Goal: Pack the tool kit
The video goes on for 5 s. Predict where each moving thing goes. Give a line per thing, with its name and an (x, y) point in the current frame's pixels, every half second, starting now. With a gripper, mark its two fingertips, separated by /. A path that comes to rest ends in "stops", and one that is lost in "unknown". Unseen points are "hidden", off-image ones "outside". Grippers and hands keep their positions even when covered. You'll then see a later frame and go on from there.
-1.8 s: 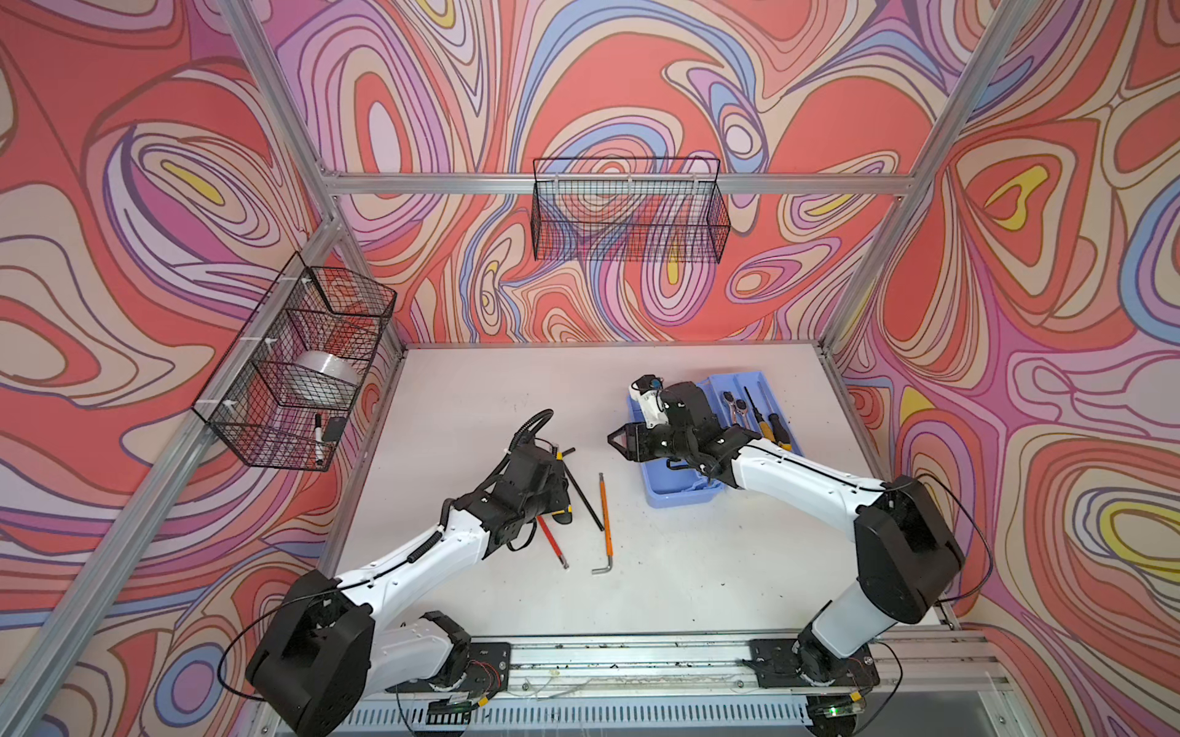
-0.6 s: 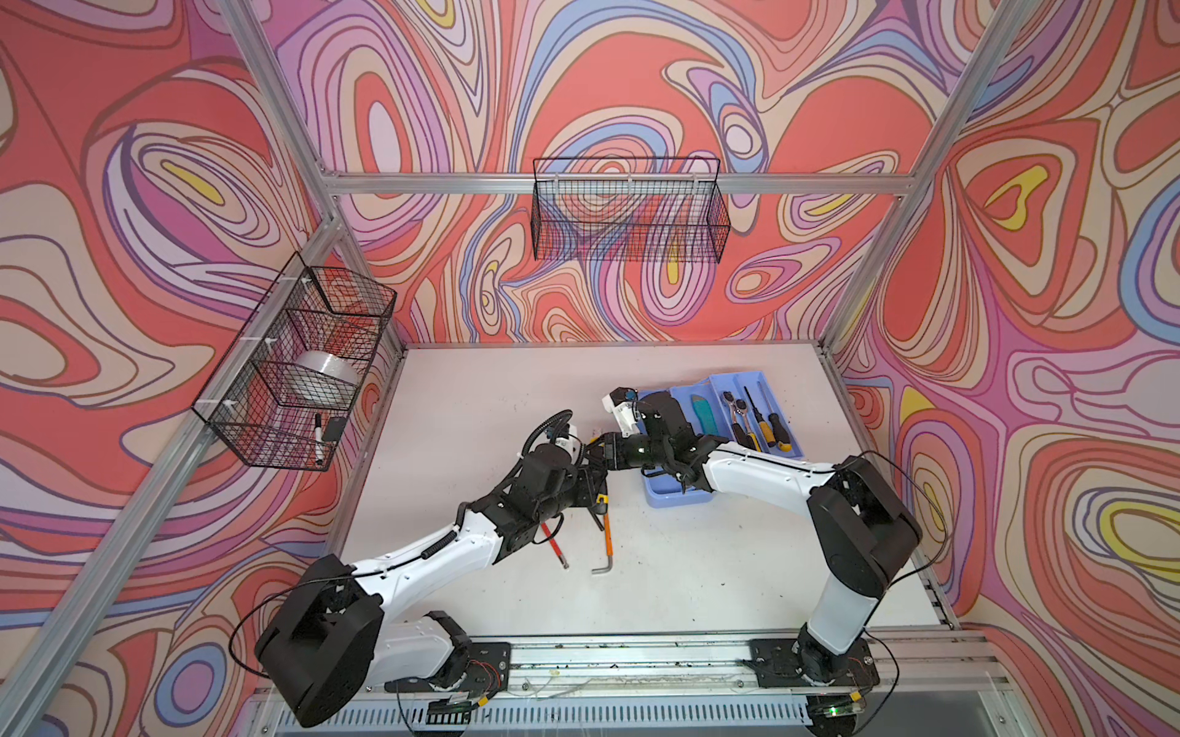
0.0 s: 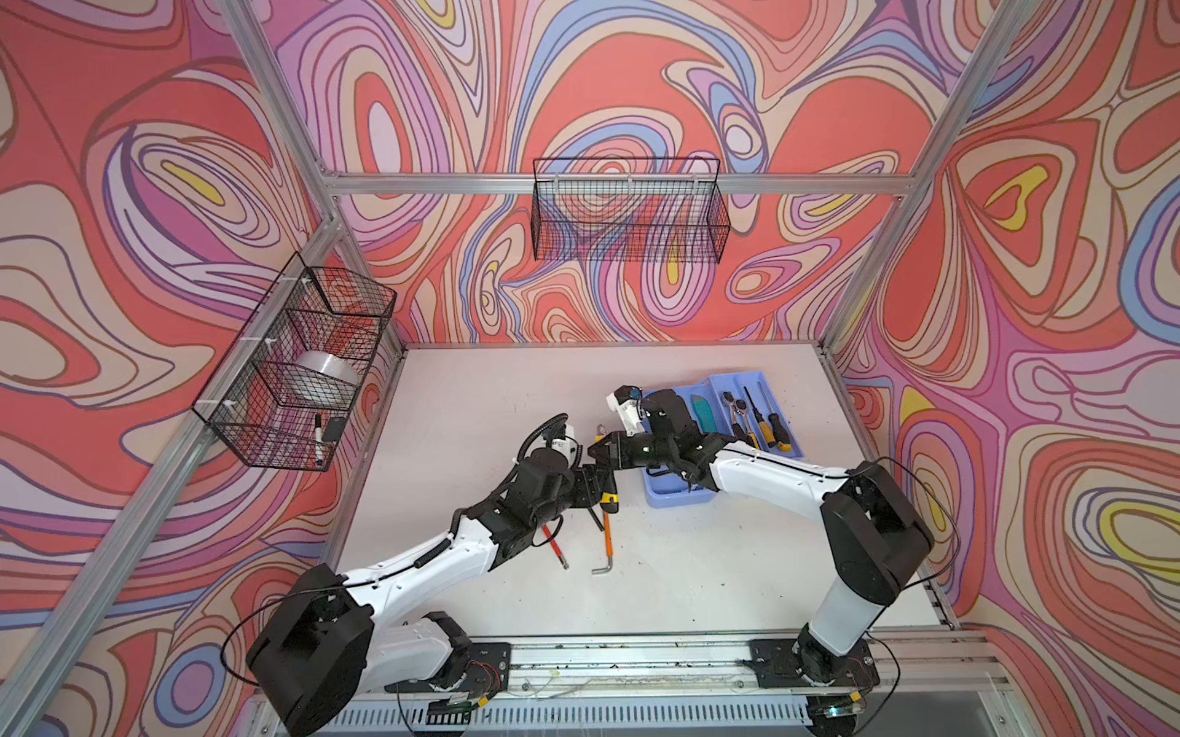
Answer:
yellow and black utility knife: (607, 472) (657, 452) (708, 433) (711, 432) (707, 430) stops
robot's left gripper: (584, 470)/(607, 469) (532, 484)/(577, 478) (518, 503)/(563, 496) (516, 506)/(562, 499) (516, 508)/(562, 501) (515, 511)/(561, 504) (514, 512)/(560, 505) (514, 513)/(560, 505) (508, 519)/(554, 507) (495, 525)/(541, 510) (492, 528)/(537, 510)
robot's right gripper: (590, 450)/(593, 449) (665, 403)/(668, 403) (692, 406)/(696, 405) (693, 409)/(697, 408) (697, 404)/(701, 402) (687, 408)/(690, 406) (687, 413)/(700, 406) (675, 417)/(700, 409) (639, 440)/(661, 434) (607, 482)/(623, 478) (604, 503)/(614, 500)

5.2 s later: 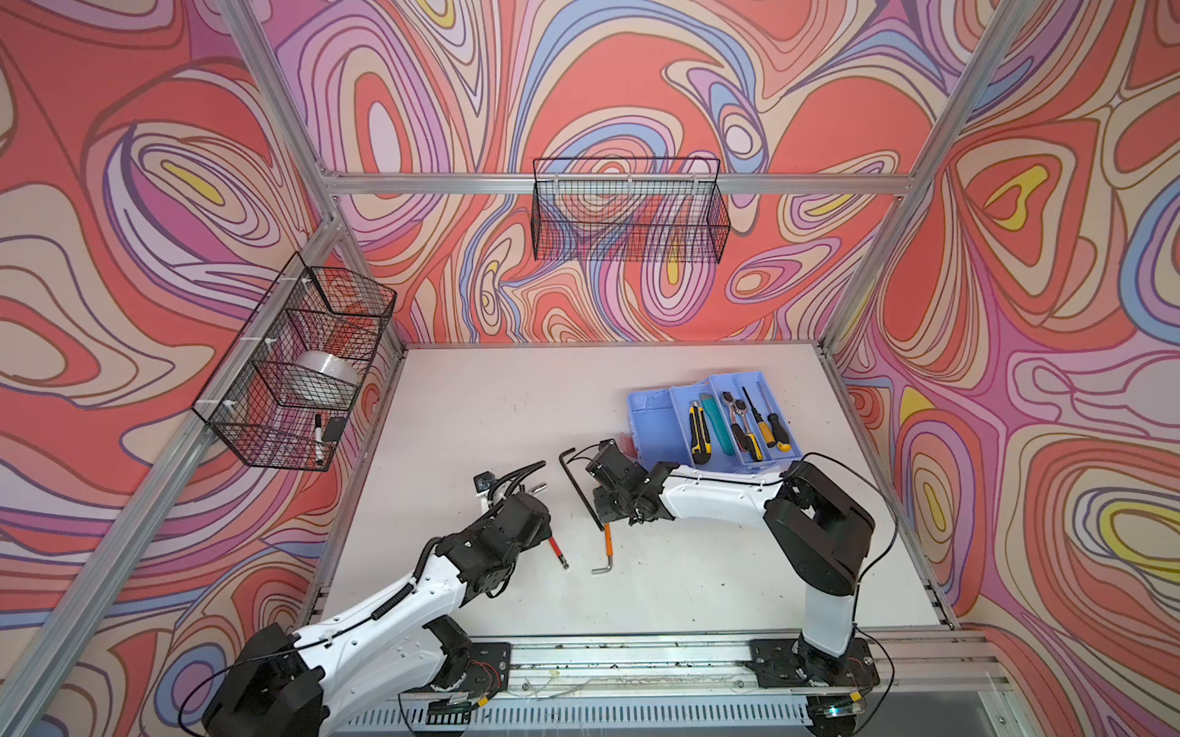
orange hex key: (605, 523) (605, 523) (613, 518) (618, 514) (618, 514) (619, 511) (625, 498) (654, 454) (664, 449) stops
robot's left gripper: (492, 528)/(537, 510) (492, 529)/(537, 511) (492, 529)/(537, 511) (489, 535)/(533, 517) (489, 537)/(533, 519) (490, 536)/(535, 519) (493, 537)/(539, 521) (497, 537)/(543, 523) (500, 537)/(545, 523) (509, 535)/(549, 524) (525, 527)/(558, 518)
robot's right gripper: (602, 503)/(613, 500) (600, 503)/(607, 501) (602, 495)/(604, 495) (603, 493)/(612, 489) (606, 501)/(608, 500) (610, 501)/(611, 500) (612, 478)/(613, 477) (650, 438)/(652, 438) (658, 426)/(659, 426) stops

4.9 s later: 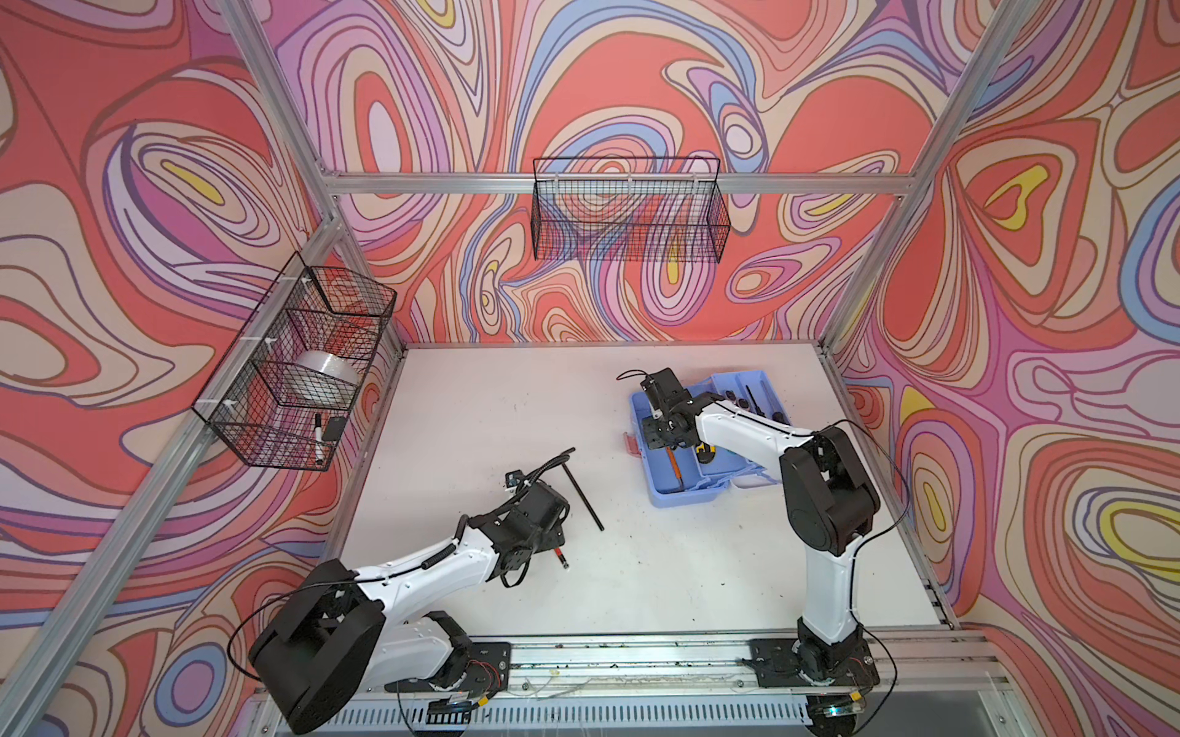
orange hex key: (671, 455) (671, 455) (671, 455) (664, 456) (651, 458) stops
red hex key: (548, 529) (548, 529) (548, 531) (546, 534) (543, 535) (543, 530) (570, 499) (616, 472) (635, 465) stops
robot's left gripper: (519, 533)/(554, 524) (530, 527)/(556, 521) (541, 526)/(551, 525) (544, 524)/(548, 523) (536, 530)/(540, 529) (538, 519)/(542, 518) (568, 482)/(571, 481) (621, 458)/(623, 457) (638, 450)/(640, 449) (635, 453)/(644, 449) (622, 451)/(651, 439)
robot's right gripper: (655, 433)/(665, 430) (651, 427)/(662, 425) (649, 441)/(662, 440) (646, 461)/(659, 460) (632, 481)/(645, 480) (634, 473)/(652, 472) (635, 454)/(653, 454) (659, 459)/(684, 459) (671, 462)/(697, 463) stops

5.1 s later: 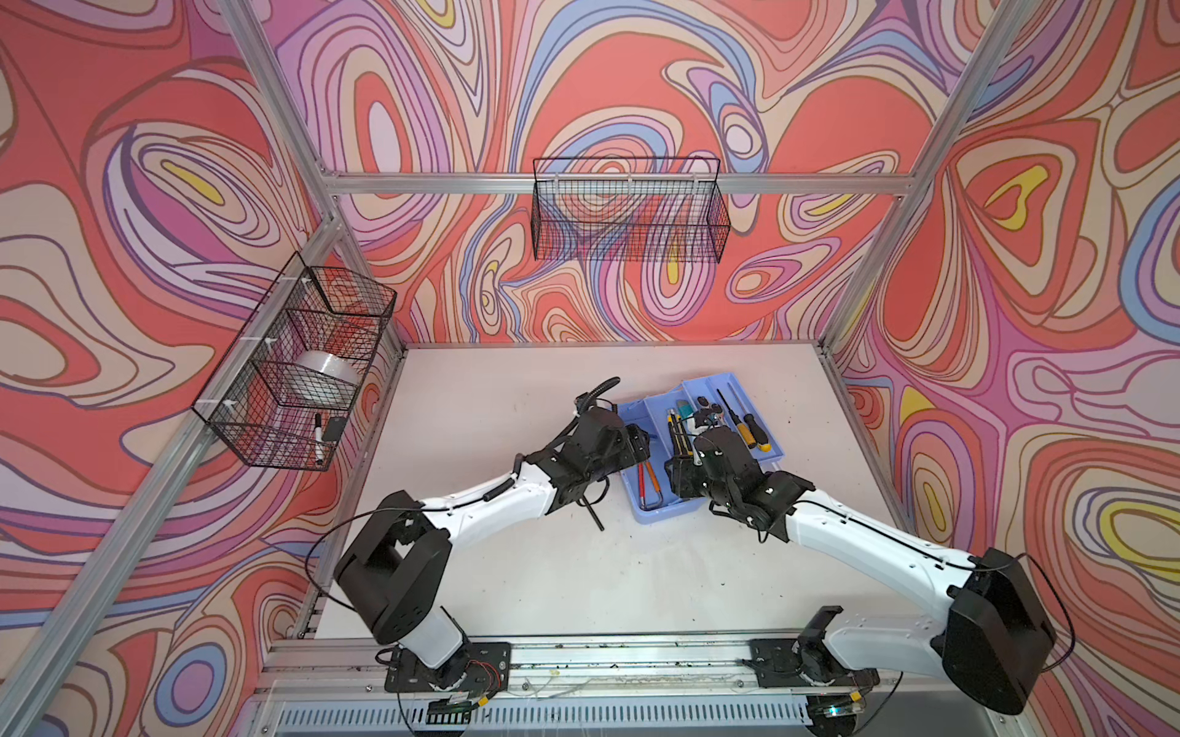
black hex key: (579, 486) (579, 486) (579, 486) (581, 486) (583, 486) (584, 486) (589, 488) (591, 500) stops
robot's left gripper: (613, 451)/(647, 437) (536, 481)/(576, 461) (486, 527)/(524, 499) (480, 537)/(518, 508) stops
robot's right gripper: (666, 465)/(688, 464) (608, 477)/(626, 471) (581, 497)/(593, 491) (585, 502)/(591, 499) (588, 500)/(588, 500) (587, 498)/(587, 498) (589, 495)/(589, 495) (599, 515)/(599, 515) (590, 514)/(596, 510) (583, 506)/(586, 504) (586, 508)/(586, 508)

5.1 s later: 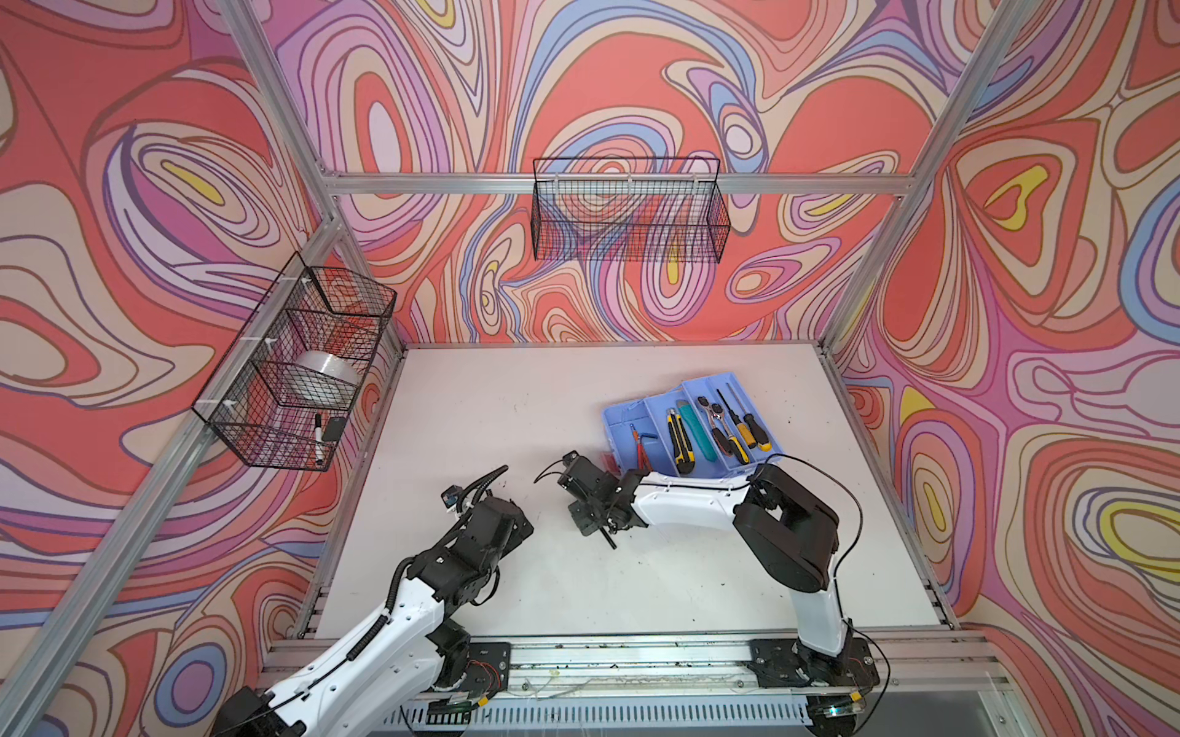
black hex key: (590, 509) (599, 487) (633, 458) (638, 467) (632, 471) (627, 472) (627, 472) (627, 472) (624, 470) (619, 468) (615, 467)
robot's left gripper: (480, 541)/(518, 512) (479, 541)/(518, 511) (483, 542)/(521, 513) (493, 541)/(531, 513) (497, 540)/(534, 512) (513, 527)/(553, 505) (538, 512)/(581, 496) (538, 510)/(581, 495) (537, 506)/(580, 491) (535, 505)/(579, 490) (550, 495)/(589, 485)
robot's right gripper: (587, 508)/(587, 508) (587, 483)/(587, 483) (627, 440)/(627, 440) (636, 458)/(636, 458) (631, 463)/(642, 459) (636, 444)/(661, 437) (715, 426)/(749, 426) (756, 418)/(790, 426) (742, 427)/(771, 436) (734, 432)/(755, 440) (731, 439)/(752, 447)

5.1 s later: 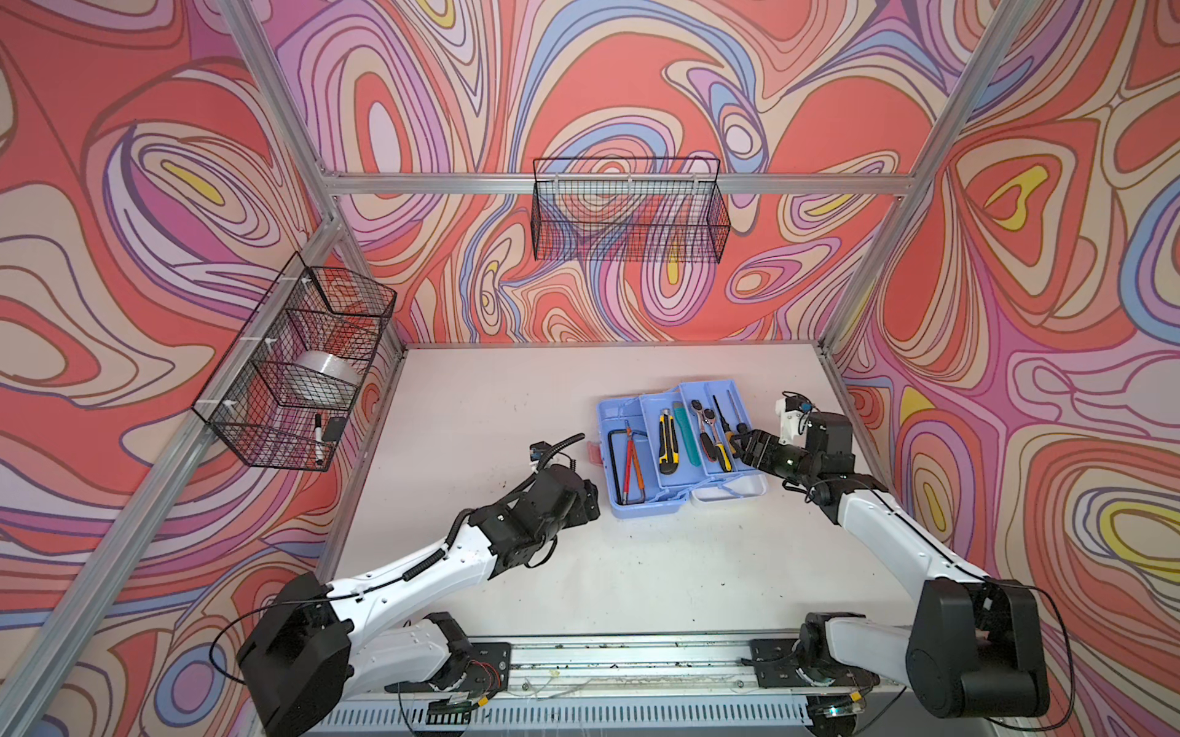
yellow and black utility knife: (667, 442) (667, 442) (667, 442) (664, 441) (657, 439) (646, 439) (642, 440) (634, 440) stops
blue toolbox with clear lid: (678, 448) (678, 448) (678, 448) (677, 446) (674, 443) (668, 440) (664, 440) (658, 439) (653, 439) stops
robot's left gripper: (558, 499)/(595, 490) (593, 498)/(624, 493) (604, 496)/(624, 494) (612, 493)/(627, 492) (611, 494)/(626, 493) (611, 494)/(626, 493) (605, 488)/(623, 485) (617, 433)/(638, 431) (627, 432)/(643, 430) stops
robot's right gripper: (731, 439)/(753, 447) (731, 440)/(752, 448) (731, 441)/(752, 447) (732, 441)/(750, 447) (719, 436)/(737, 441) (696, 438)/(716, 440) (687, 435)/(708, 435) (679, 435)/(701, 434) (675, 435)/(698, 433) stops

